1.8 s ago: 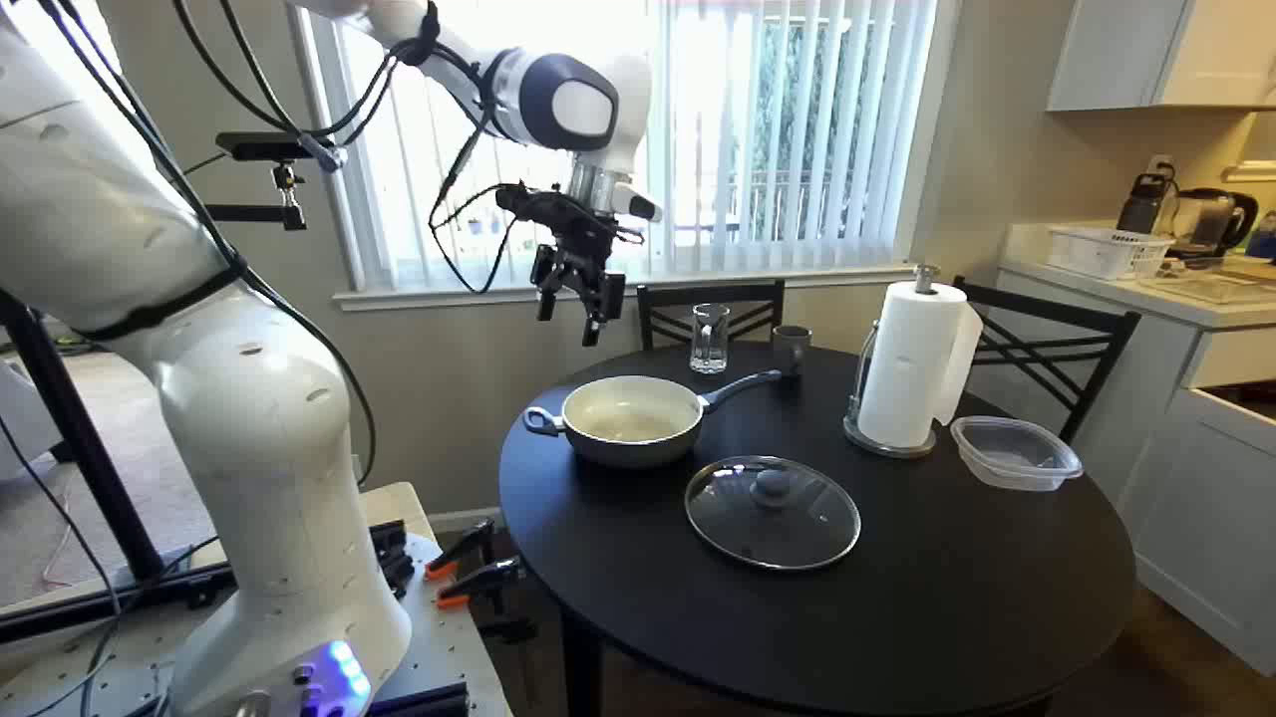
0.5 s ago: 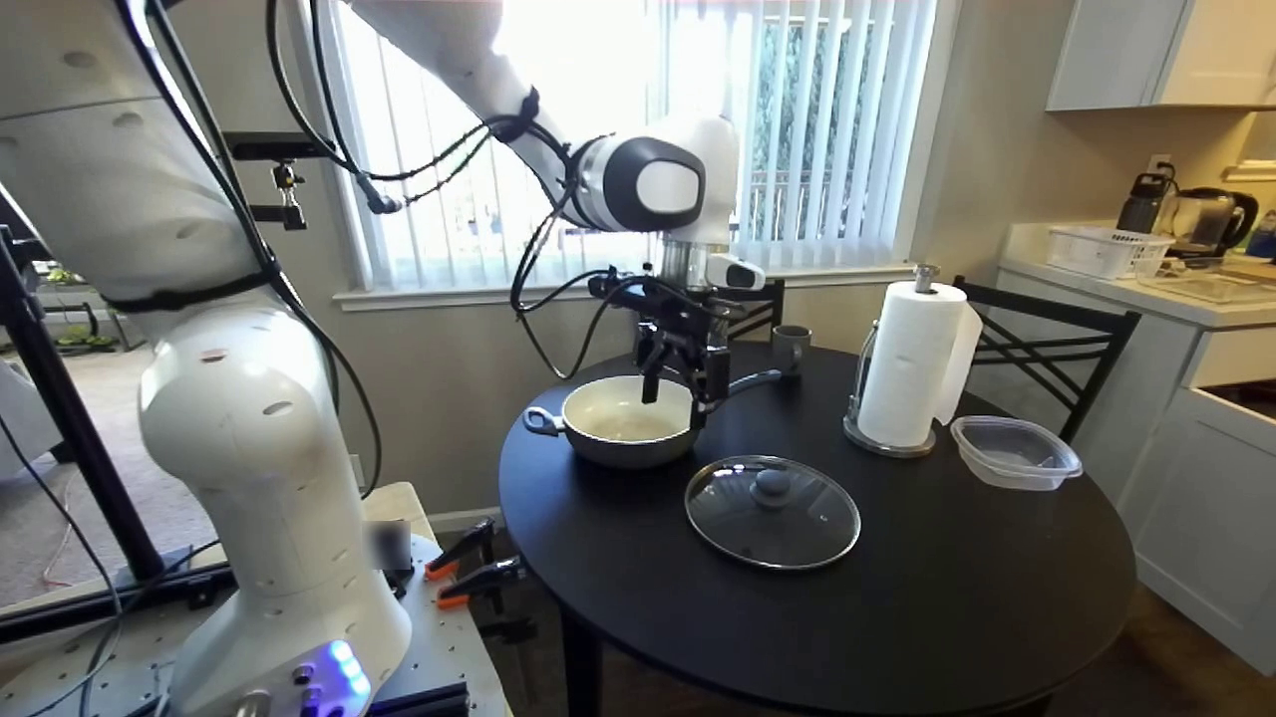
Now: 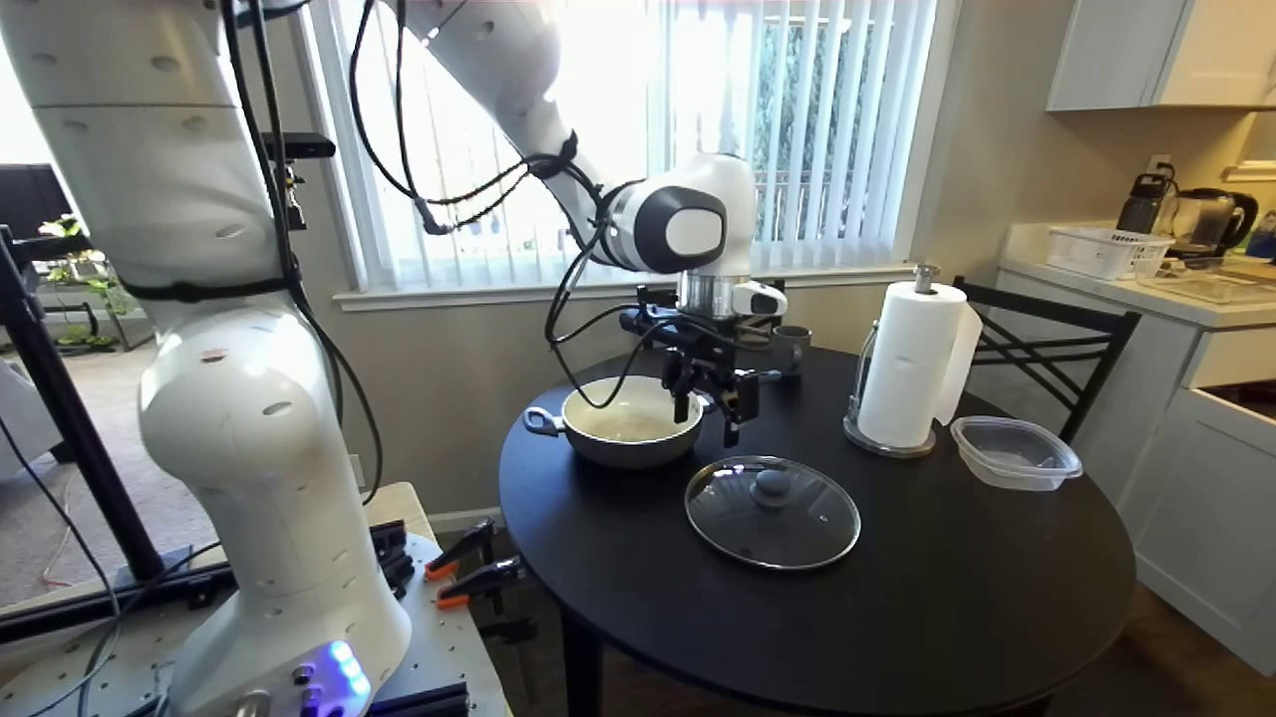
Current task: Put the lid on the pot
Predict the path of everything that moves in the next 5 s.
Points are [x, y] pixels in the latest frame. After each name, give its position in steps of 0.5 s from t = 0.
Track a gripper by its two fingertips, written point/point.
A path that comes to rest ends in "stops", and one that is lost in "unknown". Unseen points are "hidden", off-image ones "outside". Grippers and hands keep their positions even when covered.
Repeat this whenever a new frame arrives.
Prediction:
gripper: [728, 445]/[683, 424] [743, 449]/[697, 428] [757, 456]/[711, 434] [809, 501]/[762, 475] [809, 476]/[764, 455] [799, 487]/[754, 466] [796, 490]/[751, 469] [800, 508]/[756, 483] [806, 509]/[762, 482] [799, 502]/[768, 483] [795, 498]/[769, 482]

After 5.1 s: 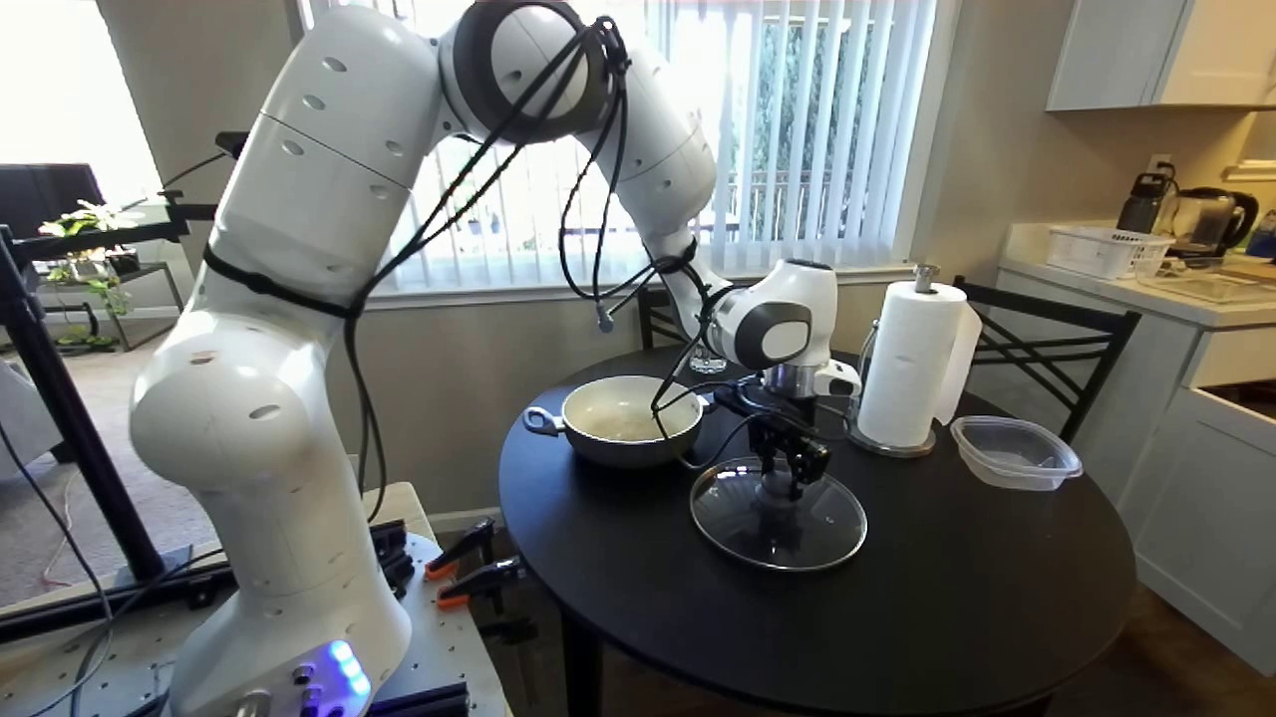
glass lid with knob: [780, 512] [781, 475] [783, 439] [769, 413] [746, 411] [720, 384] [698, 382] [677, 384] [667, 389] [649, 396] [631, 403]
gripper: [795, 498]/[769, 482] [803, 477]/[775, 464] [803, 422]/[773, 415] [784, 390]/[753, 388] [759, 394]/[728, 396] [731, 362]/[701, 369] [709, 362]/[681, 368] [688, 365]/[662, 370] [680, 371]/[653, 375] [665, 382]/[638, 383] [646, 386]/[619, 386]

